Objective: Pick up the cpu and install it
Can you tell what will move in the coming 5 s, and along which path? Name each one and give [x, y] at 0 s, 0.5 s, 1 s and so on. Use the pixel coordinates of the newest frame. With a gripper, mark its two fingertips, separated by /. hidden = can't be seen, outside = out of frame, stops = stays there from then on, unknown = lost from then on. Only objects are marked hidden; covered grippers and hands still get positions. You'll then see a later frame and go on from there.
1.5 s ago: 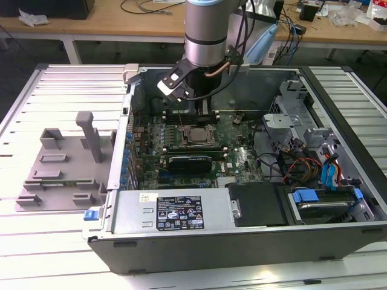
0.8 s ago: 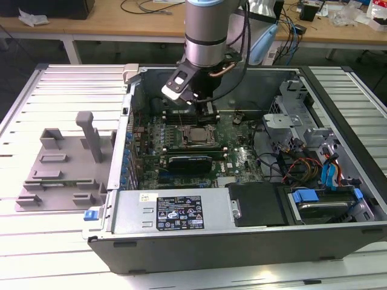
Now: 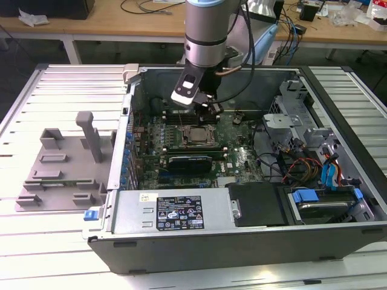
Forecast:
gripper: [201, 125]/[201, 125] [201, 125]/[201, 125] [201, 125]/[201, 125] [201, 125]/[200, 125] [200, 124]/[200, 124] [200, 124]/[200, 124] [200, 124]/[199, 124] [199, 125]/[199, 125] [199, 129]/[199, 129] [198, 131]/[198, 131] [193, 132]/[193, 132]

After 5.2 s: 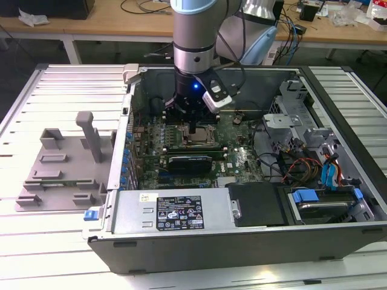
gripper: [192, 133]/[192, 133] [190, 133]/[190, 134] [188, 136]/[188, 136] [188, 138]/[188, 138] [189, 134]/[188, 134] [190, 134]/[189, 134] [196, 134]/[195, 134] [201, 132]/[200, 132] [201, 128]/[201, 128] stops

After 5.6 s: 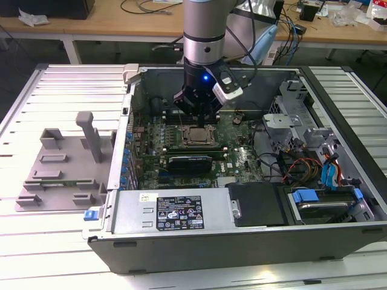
gripper: [201, 127]/[201, 127] [201, 125]/[201, 125] [201, 123]/[201, 123] [201, 122]/[201, 122] [197, 122]/[197, 122] [196, 122]/[196, 122] [190, 122]/[190, 122] [184, 122]/[184, 122] [182, 122]/[182, 122] [180, 121]/[180, 121] [178, 118]/[178, 118]

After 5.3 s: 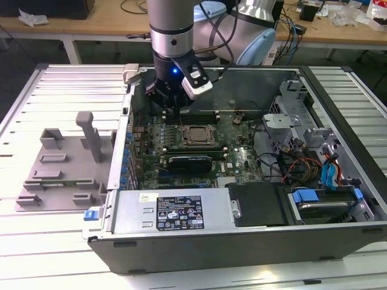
metal CPU socket locking lever: [180, 118] [180, 118] [180, 118] [180, 118] [180, 118] [182, 118] [186, 118] [186, 118] [186, 118] stops
gripper: [178, 118]/[178, 118] [177, 118]/[177, 119] [175, 118]/[175, 118] [174, 115]/[173, 115] [173, 110]/[173, 110] [176, 110]/[176, 110] [186, 110]/[186, 110] [187, 111]/[187, 111] [187, 111]/[187, 111] [190, 113]/[189, 113] [192, 114]/[191, 114]

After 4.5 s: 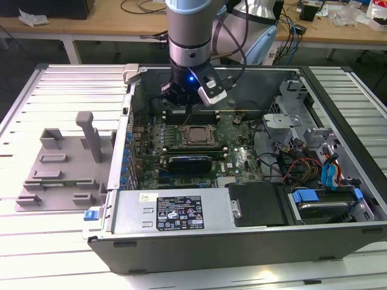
gripper: [190, 113]/[189, 113] [192, 114]/[191, 114] [192, 115]/[192, 115] [192, 115]/[192, 115] [194, 117]/[193, 117] [194, 117]/[194, 117] [195, 119]/[195, 119] stops

